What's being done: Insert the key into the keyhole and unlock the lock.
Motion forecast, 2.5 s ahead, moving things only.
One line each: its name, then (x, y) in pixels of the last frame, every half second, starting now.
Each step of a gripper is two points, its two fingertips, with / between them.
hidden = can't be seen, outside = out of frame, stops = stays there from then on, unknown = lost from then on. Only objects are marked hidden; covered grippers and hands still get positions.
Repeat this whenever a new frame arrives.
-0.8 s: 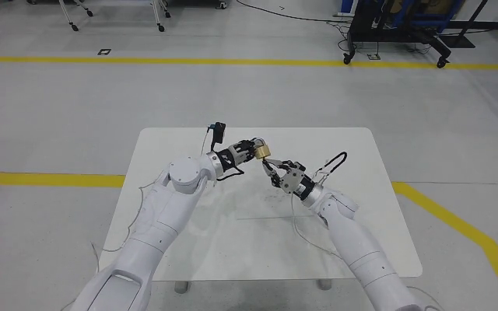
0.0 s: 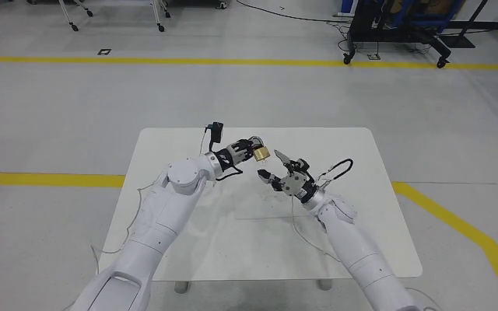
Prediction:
brass padlock: (261, 151) (262, 154) (263, 167) (263, 174) (264, 181) (264, 187)
small silver key: (264, 162) (266, 165) (266, 178) (269, 184) (271, 189) (273, 194)
robot's left gripper: (263, 140)/(263, 140) (265, 144)/(265, 144) (264, 158)/(264, 158) (256, 183)/(258, 183) (244, 172)/(273, 164) (224, 150)/(249, 146)
robot's right gripper: (278, 148)/(258, 172) (343, 156)/(304, 170) stops

